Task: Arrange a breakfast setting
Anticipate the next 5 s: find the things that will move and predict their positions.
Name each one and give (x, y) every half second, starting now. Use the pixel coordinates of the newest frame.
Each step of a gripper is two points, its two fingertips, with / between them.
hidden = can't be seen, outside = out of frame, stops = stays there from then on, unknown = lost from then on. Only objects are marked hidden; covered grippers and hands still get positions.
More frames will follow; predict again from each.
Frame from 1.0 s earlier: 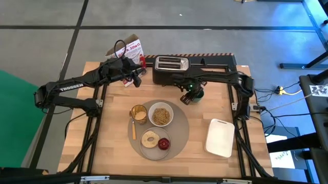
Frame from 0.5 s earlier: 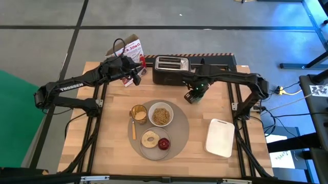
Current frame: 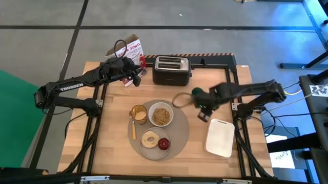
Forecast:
white rectangular tray: (220, 138) (220, 138) (222, 138) (229, 145) stops
robot's left gripper: (141, 66)/(143, 69) (143, 67)/(145, 69) (146, 71)/(148, 73) (146, 71)/(148, 72) (146, 70)/(148, 72) (143, 64)/(144, 66) (143, 67)/(143, 68) (145, 82)/(145, 82) (147, 102)/(147, 102) (135, 99)/(135, 99) (125, 96)/(125, 96)
robot's right gripper: (204, 111)/(207, 105) (217, 122)/(219, 117) (221, 120)/(221, 120) (224, 129)/(224, 129) (222, 132)/(223, 126) (210, 124)/(210, 118) (183, 97)/(183, 96) (187, 86)/(187, 86) (193, 90)/(193, 90) (195, 97)/(195, 97) (202, 99)/(202, 99)

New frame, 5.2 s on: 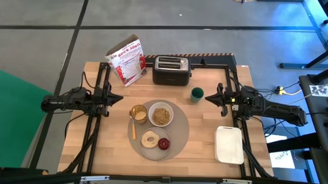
robot's left gripper: (123, 97)/(123, 97) (127, 100)/(127, 100) (128, 101)/(128, 101) (128, 103)/(128, 103) (128, 103)/(128, 103) (127, 103)/(127, 103) (129, 106)/(129, 106) stops
robot's right gripper: (205, 99)/(205, 99) (205, 100)/(205, 100) (201, 100)/(201, 100) (203, 100)/(203, 100) (202, 108)/(202, 108) (206, 108)/(206, 108) stops

